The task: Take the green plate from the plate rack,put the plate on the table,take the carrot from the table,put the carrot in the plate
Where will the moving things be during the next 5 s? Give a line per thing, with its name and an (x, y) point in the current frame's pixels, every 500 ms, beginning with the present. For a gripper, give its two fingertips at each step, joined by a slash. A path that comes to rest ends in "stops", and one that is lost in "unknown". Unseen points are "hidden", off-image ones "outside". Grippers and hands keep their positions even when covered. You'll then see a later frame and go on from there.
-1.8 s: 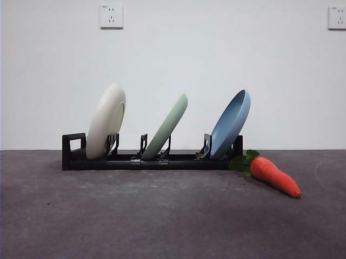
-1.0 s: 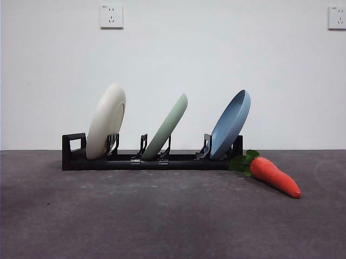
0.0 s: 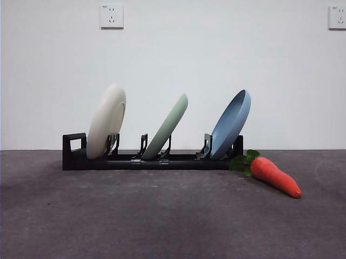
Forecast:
green plate: (165, 127) (165, 127) (165, 127) (165, 127) (165, 125) (164, 97) (159, 57) (152, 99) (156, 164) (166, 187) (166, 187)
left gripper: outside (129, 16)/(155, 1) (151, 74)/(181, 66) (166, 112)/(195, 110) (172, 113)/(185, 115) (171, 79)/(179, 82) (169, 35)/(176, 41) (163, 87)/(167, 96) (163, 162)/(167, 174) (166, 187)/(178, 206) outside
right gripper: outside outside outside outside outside outside outside outside outside (282, 69)/(329, 88) (258, 126)/(302, 135)

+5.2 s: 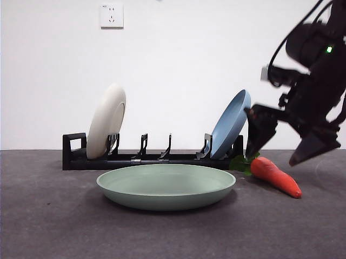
orange carrot with green leaves: (267, 174) (267, 174) (252, 163) (186, 136) (161, 171) (157, 177) stops
right gripper: (248, 159)/(291, 164) (256, 170)/(281, 170) (246, 170)/(263, 162) (180, 140)/(202, 137) (155, 159)/(191, 162) (207, 72)/(251, 97) (331, 33)/(345, 54) outside outside outside outside

